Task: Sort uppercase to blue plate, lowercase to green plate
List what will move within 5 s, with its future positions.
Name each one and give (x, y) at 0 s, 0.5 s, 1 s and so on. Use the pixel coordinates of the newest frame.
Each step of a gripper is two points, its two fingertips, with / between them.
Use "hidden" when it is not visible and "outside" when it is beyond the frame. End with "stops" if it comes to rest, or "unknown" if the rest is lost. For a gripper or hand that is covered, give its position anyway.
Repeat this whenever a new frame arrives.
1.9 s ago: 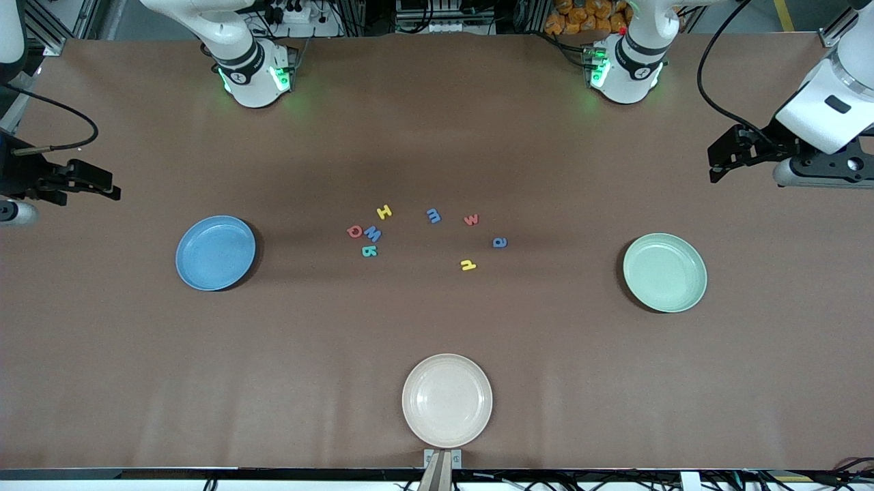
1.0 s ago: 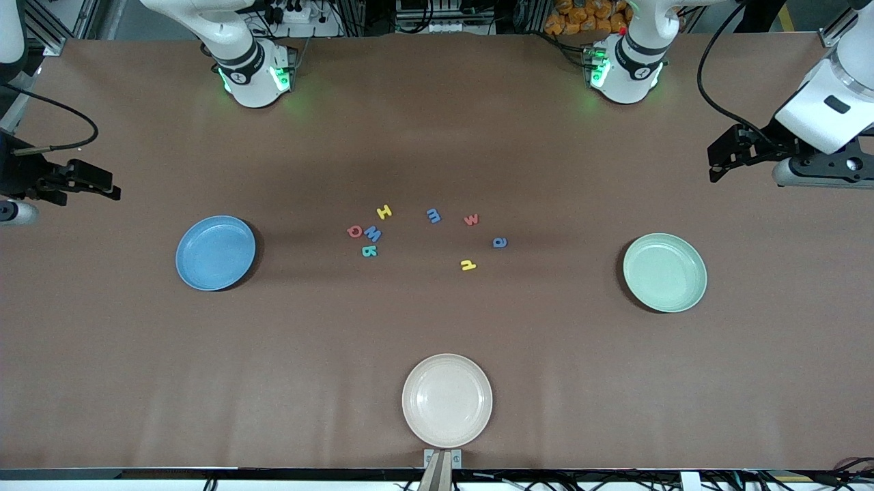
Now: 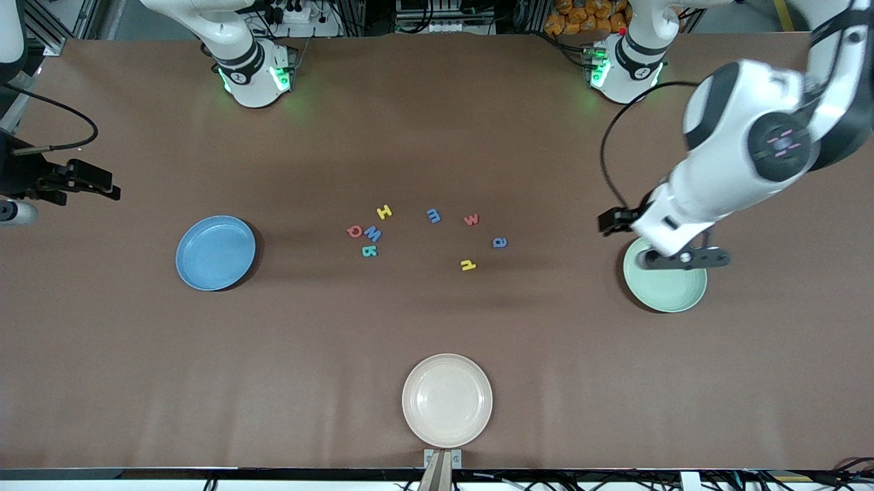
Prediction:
robot's left gripper: (608, 232)/(655, 230) (553, 248)/(596, 244) (528, 255)/(568, 251) (498, 254)/(534, 250) (486, 246)/(520, 245) (481, 243)/(515, 243) (481, 241)/(515, 241) (483, 239)/(517, 239) (484, 239)/(517, 239) (490, 242)/(507, 242) (496, 247)/(510, 247)
robot's right gripper: (68, 200)/(118, 195) (73, 201)/(122, 195) (160, 199)/(207, 198) (250, 210)/(291, 211) (295, 219)/(333, 221) (340, 216)/(374, 223) (363, 213)/(393, 218) (370, 212)/(396, 216) (375, 214)/(396, 217) stops

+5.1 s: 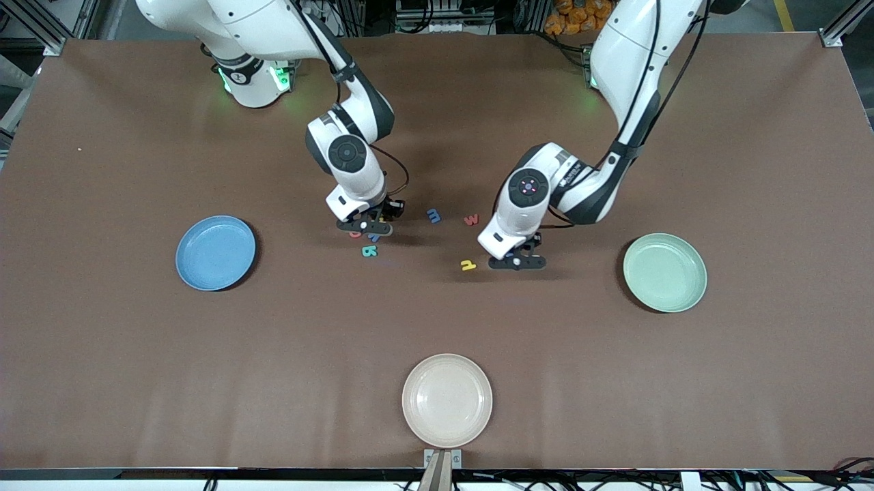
yellow uppercase H: (381, 215) hidden hidden (236, 244) stops
robot's left gripper: (500, 251)/(514, 251) (558, 282)/(572, 280) (627, 291)/(641, 288) (649, 287)/(669, 284) (622, 288)/(660, 281) (540, 262)/(575, 252) (494, 236)/(526, 221) (479, 232)/(502, 206) (478, 250)/(489, 218) (477, 255)/(476, 221) (472, 248)/(466, 215)
robot's right gripper: (375, 216)/(390, 218) (341, 222)/(357, 222) (248, 242)/(265, 239) (217, 244)/(238, 237) (236, 242)/(272, 235) (295, 242)/(330, 235) (318, 249)/(350, 234) (333, 242)/(362, 225) (338, 239)/(363, 224) (341, 239)/(360, 228) (346, 238)/(358, 231)

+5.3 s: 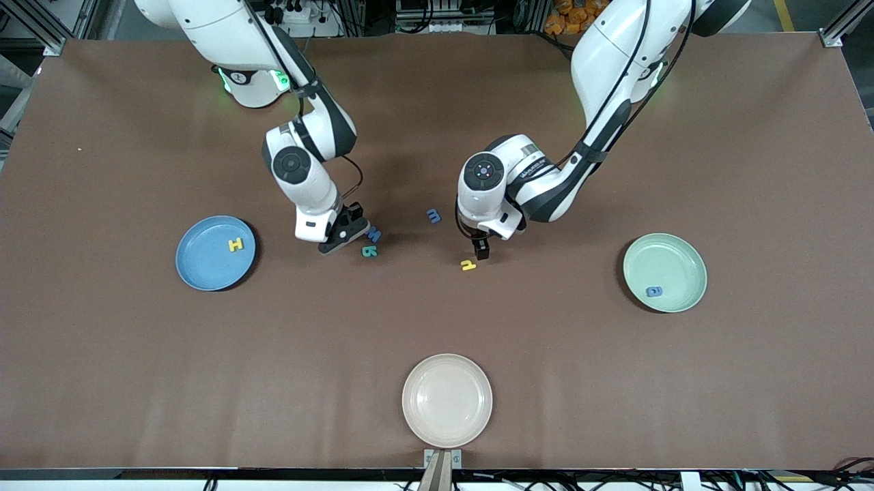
red lowercase w: hidden hidden hidden hidden hidden hidden (623, 300) (651, 293) hidden (651, 296) (651, 296)
robot's left gripper: (478, 252)/(470, 220) (474, 241)/(468, 210) (476, 242)/(469, 211) (474, 240)/(470, 219) (481, 244)/(478, 235) (562, 295)/(556, 286) (642, 314)/(636, 303) (656, 299)/(650, 287) (638, 306)/(626, 271) (578, 301)/(573, 264) (530, 299)/(523, 263)
robot's right gripper: (341, 240)/(352, 233) (272, 262)/(283, 253) (207, 264)/(218, 253) (189, 268)/(217, 245) (247, 260)/(277, 239) (303, 244)/(334, 228) (339, 235)/(371, 223) (352, 232)/(382, 223) (359, 235)/(385, 227) (362, 237)/(380, 231) (366, 237)/(374, 234)

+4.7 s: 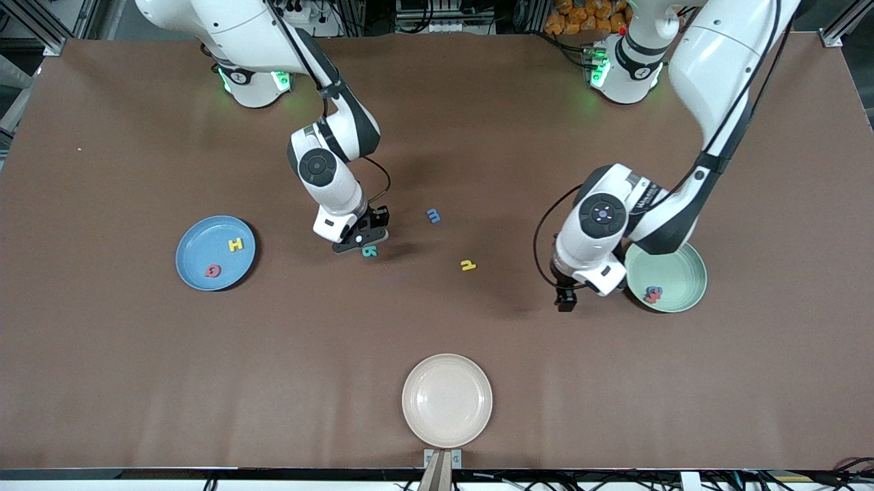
yellow lowercase h: (468, 265) (468, 265) (468, 265) (468, 265) hidden hidden hidden hidden (593, 304) (636, 275) (644, 261)
robot's left gripper: (558, 302)/(553, 266) (514, 296)/(505, 260) (479, 285)/(469, 251) (475, 283)/(465, 250) (471, 279)/(463, 247) (471, 279)/(463, 249) (467, 272)/(464, 261) (507, 299)/(503, 290) (596, 310)/(592, 300) (638, 281)/(635, 271) (646, 280)/(640, 256)
robot's right gripper: (363, 237)/(378, 232) (366, 237)/(374, 234) (366, 237)/(371, 235) (367, 237)/(370, 236) (367, 235)/(370, 234) (342, 245)/(346, 244) (252, 252)/(255, 250) (188, 241)/(191, 238) (180, 245)/(183, 243) (176, 250)/(186, 241) (196, 250)/(217, 236)

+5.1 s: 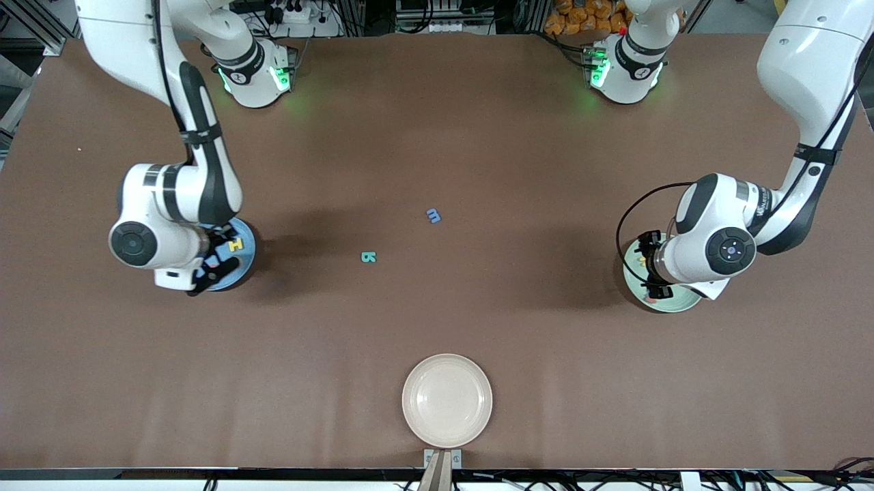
robot's left gripper: (645, 282)/(639, 253) (605, 282)/(600, 244) (570, 281)/(568, 244) (559, 287)/(561, 250) (542, 287)/(548, 251) (546, 292)/(554, 256) (542, 290)/(553, 255) (541, 292)/(556, 258) (524, 283)/(543, 251) (510, 275)/(530, 245) (496, 266)/(521, 239)
robot's right gripper: (209, 251)/(229, 237) (293, 258)/(316, 247) (348, 254)/(379, 250) (355, 261)/(385, 259) (353, 264)/(380, 261) (355, 262)/(379, 260) (356, 261)/(378, 259) (359, 260)/(373, 259) (359, 258)/(373, 256) (344, 258)/(359, 255) (272, 260)/(287, 254)

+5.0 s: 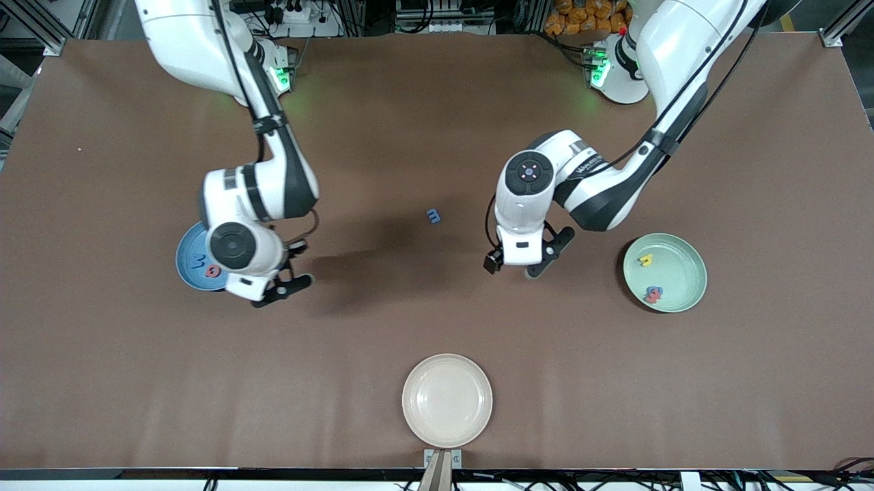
blue lowercase m: (433, 215) (433, 215) hidden hidden hidden hidden hidden hidden hidden (658, 273) hidden
robot's left gripper: (498, 268)/(523, 240) (452, 234)/(484, 218) (426, 217)/(459, 207) (421, 217)/(453, 208) (420, 218)/(452, 209) (427, 219)/(442, 215) (435, 223)/(444, 219) (538, 276)/(546, 268) (638, 271)/(646, 263) (670, 271)/(685, 259) (647, 278)/(678, 254)
robot's right gripper: (278, 260)/(293, 254) (198, 255)/(211, 246) (192, 251)/(211, 237) (183, 254)/(216, 235) (172, 256)/(211, 242) (161, 252)/(204, 241) (115, 233)/(167, 224) (75, 208)/(133, 203) (73, 188)/(130, 185) (38, 180)/(95, 176) (34, 175)/(92, 171)

